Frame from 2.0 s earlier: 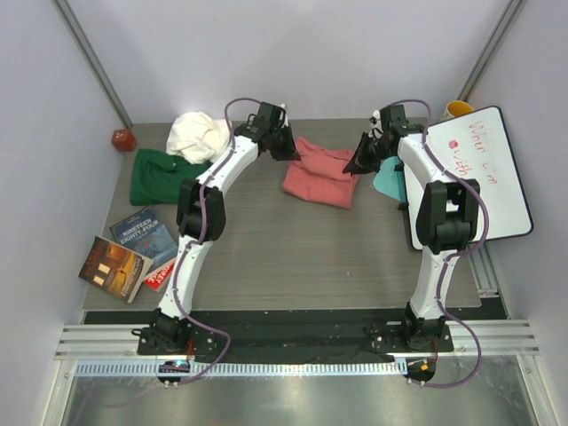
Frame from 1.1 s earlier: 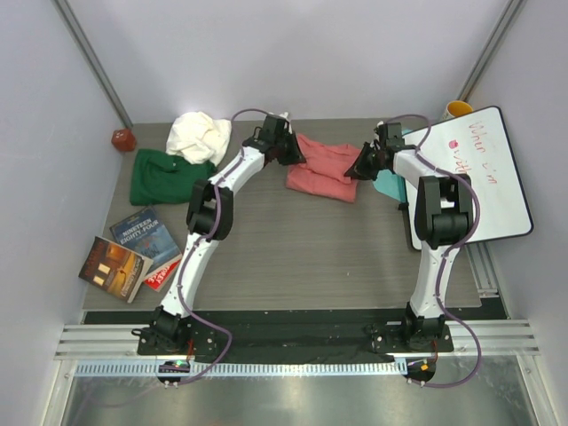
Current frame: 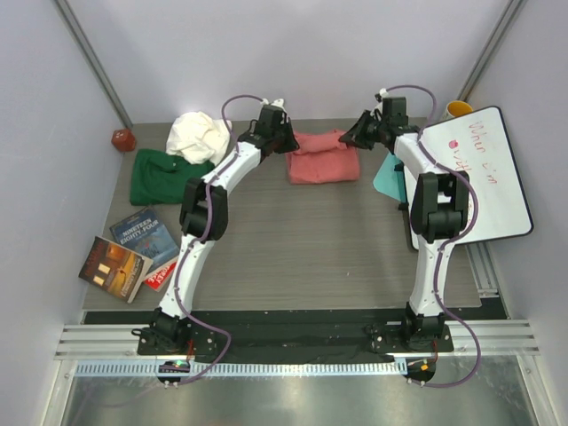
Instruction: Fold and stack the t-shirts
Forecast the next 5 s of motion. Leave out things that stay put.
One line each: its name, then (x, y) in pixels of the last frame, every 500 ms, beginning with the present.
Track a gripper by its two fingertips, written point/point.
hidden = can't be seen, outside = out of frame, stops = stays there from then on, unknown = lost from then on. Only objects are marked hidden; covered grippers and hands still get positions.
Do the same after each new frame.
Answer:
red t-shirt: (323, 159) (320, 153) (319, 152) (319, 152) (319, 152) (321, 151) (314, 164) (306, 187) (304, 200) (304, 207) (304, 225)
robot's left gripper: (298, 146)/(298, 146) (294, 136)/(294, 136) (279, 142)/(294, 137) (273, 146)/(286, 141) (300, 149)/(302, 148) (306, 173)/(306, 173) (293, 196)/(293, 196) (279, 226)/(279, 226) (288, 185)/(288, 185) (281, 222)/(281, 222) (279, 246)/(279, 246)
robot's right gripper: (341, 141)/(342, 141) (335, 139)/(336, 140) (331, 132)/(340, 142) (344, 119)/(350, 126) (341, 139)/(341, 139) (333, 161)/(333, 161) (327, 179)/(327, 179) (316, 209)/(316, 209) (318, 225)/(318, 225) (318, 226)/(318, 226) (321, 248)/(321, 248)

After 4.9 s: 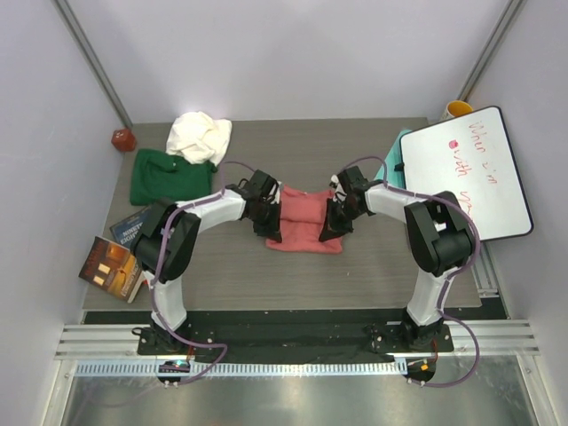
red t-shirt: (304, 220) (304, 240) (305, 241) (306, 241) (306, 238) (306, 238) (306, 237) (306, 237) (306, 236) (307, 236) (313, 233)
robot's left gripper: (280, 240)/(280, 240) (269, 262)/(269, 262) (265, 251)/(265, 251) (270, 239)/(270, 239) (276, 233)/(276, 233) (279, 229)/(283, 229) (291, 214)/(291, 214) (288, 215)/(288, 215) (277, 214)/(277, 214) (263, 216)/(265, 216) (252, 220)/(263, 219)
robot's right gripper: (321, 240)/(321, 240) (322, 262)/(322, 262) (316, 239)/(319, 240) (317, 232)/(319, 232) (337, 211)/(338, 212) (344, 187)/(345, 187) (319, 213)/(319, 213) (329, 221)/(329, 221) (330, 221)/(330, 221) (329, 220)/(331, 221) (343, 203)/(355, 206)

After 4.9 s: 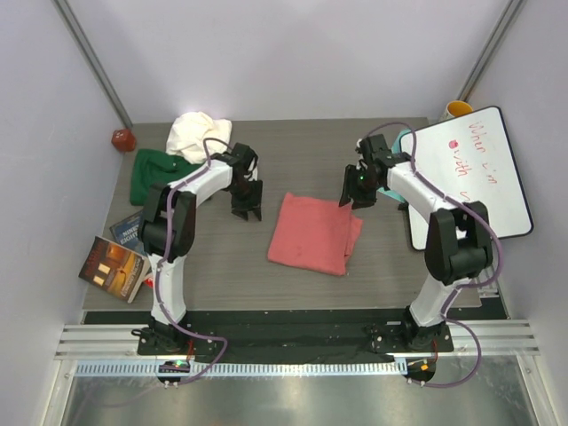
red t-shirt: (313, 233) (311, 233) (311, 233) (309, 233) (302, 222) (293, 178) (317, 146) (342, 142) (347, 143) (345, 142) (341, 140)
robot's left gripper: (249, 219)/(260, 218) (256, 229)/(270, 227) (257, 230)/(270, 228) (256, 232)/(267, 230) (256, 230)/(266, 228) (239, 222)/(247, 220) (230, 232)/(238, 231) (232, 232)/(240, 231) (239, 236)/(246, 235) (239, 240)/(245, 240) (242, 241)/(248, 241)
robot's right gripper: (340, 205)/(352, 208) (347, 243)/(364, 248) (341, 256)/(359, 262) (331, 245)/(348, 252) (331, 237)/(334, 238) (320, 193)/(321, 193) (337, 153)/(337, 154) (367, 154)/(368, 155) (371, 152)/(372, 153) (368, 149)/(370, 154) (361, 140)/(363, 148)

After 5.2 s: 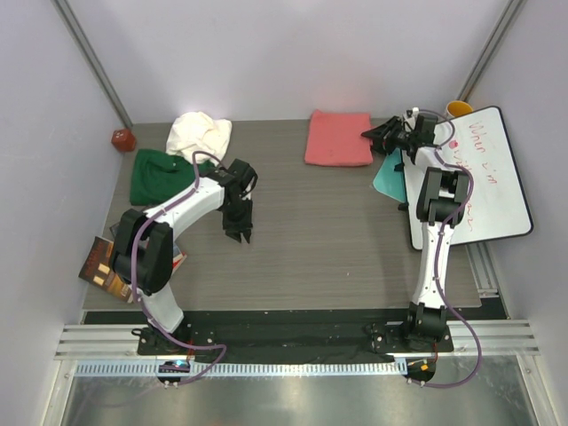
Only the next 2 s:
robot's left gripper: (243, 241)/(249, 241) (244, 242)/(249, 241) (246, 241)/(251, 241) (237, 228)/(250, 227) (188, 175)/(201, 166)
robot's right gripper: (362, 136)/(364, 143) (363, 134)/(365, 142) (374, 128)/(381, 138) (361, 142)/(371, 151) (312, 191)/(324, 198)

